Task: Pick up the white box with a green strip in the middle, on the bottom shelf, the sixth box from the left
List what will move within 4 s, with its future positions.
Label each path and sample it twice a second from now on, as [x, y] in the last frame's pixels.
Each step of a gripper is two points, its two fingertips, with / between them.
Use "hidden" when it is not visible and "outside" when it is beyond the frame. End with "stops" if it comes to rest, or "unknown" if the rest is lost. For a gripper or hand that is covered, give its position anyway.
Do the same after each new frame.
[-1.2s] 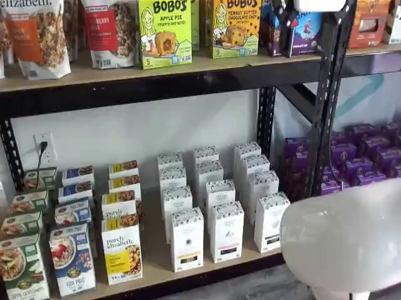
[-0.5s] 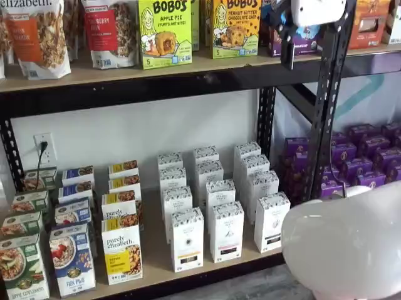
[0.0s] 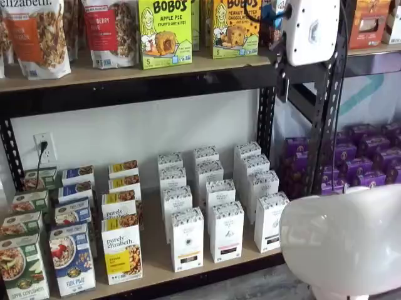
white robot gripper with black fingers: [285, 102]/[326, 98] [279, 137]/[318, 132] [272, 165]/[309, 159] [267, 188]/[302, 182] [264, 203]/[298, 197] [261, 210]/[293, 203] [256, 212]/[288, 206] stops

